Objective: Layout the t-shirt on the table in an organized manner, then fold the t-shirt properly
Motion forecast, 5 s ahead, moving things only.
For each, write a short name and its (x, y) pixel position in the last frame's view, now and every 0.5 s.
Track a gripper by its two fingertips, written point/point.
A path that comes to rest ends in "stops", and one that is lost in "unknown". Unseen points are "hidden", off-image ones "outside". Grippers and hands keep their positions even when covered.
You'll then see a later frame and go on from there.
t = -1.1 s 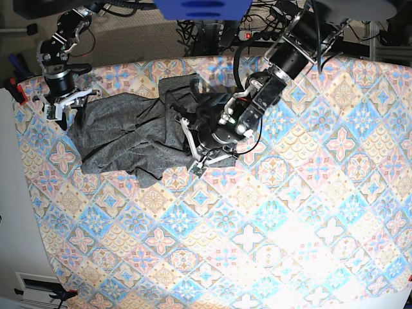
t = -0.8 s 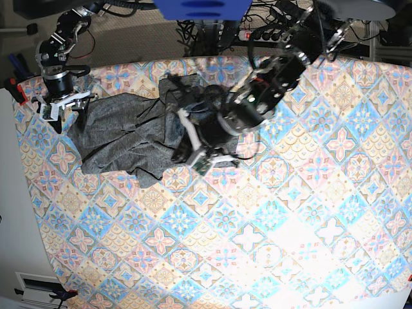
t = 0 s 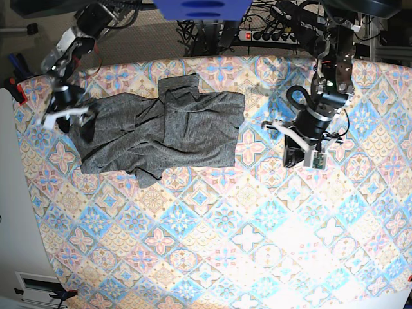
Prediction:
grey t-shirt: (162, 131) (162, 131) (164, 131) (163, 132) (158, 133) (153, 134) (159, 134) (166, 135) (172, 136) (177, 134) (178, 133)
robot's left gripper: (284, 170)/(284, 170) (317, 166)/(317, 166) (317, 168)/(316, 168) (315, 161)/(314, 161) (323, 155)/(323, 155) (323, 144)/(322, 144) (321, 136)/(321, 136) (320, 136)/(320, 136) (321, 135)/(320, 135) (317, 128)/(317, 128) (317, 130)/(317, 130)
robot's right gripper: (91, 138)/(72, 129) (80, 147)/(66, 135) (123, 143)/(103, 137) (135, 138)/(120, 137) (121, 135)/(118, 134) (111, 146)/(108, 146) (129, 156)/(126, 157) (164, 143)/(161, 144) (186, 131)/(180, 138) (216, 132)/(212, 140) (235, 135)/(232, 144)

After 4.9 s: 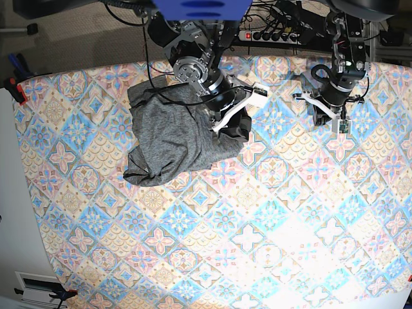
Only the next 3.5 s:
grey t-shirt: (178, 133) (178, 133) (174, 135) (168, 136) (166, 135) stops
robot's left gripper: (317, 130)/(317, 130) (312, 129)/(311, 129) (302, 129)/(302, 129) (301, 141)/(300, 141) (281, 115)/(280, 115) (272, 70)/(271, 69) (275, 19)/(274, 18) (269, 14)/(268, 14)
robot's right gripper: (235, 135)/(232, 144) (182, 146)/(181, 147) (177, 136)/(177, 136) (144, 159)/(144, 159) (120, 135)/(120, 135) (97, 88)/(97, 88) (108, 29)/(108, 29) (111, 33)/(111, 33)

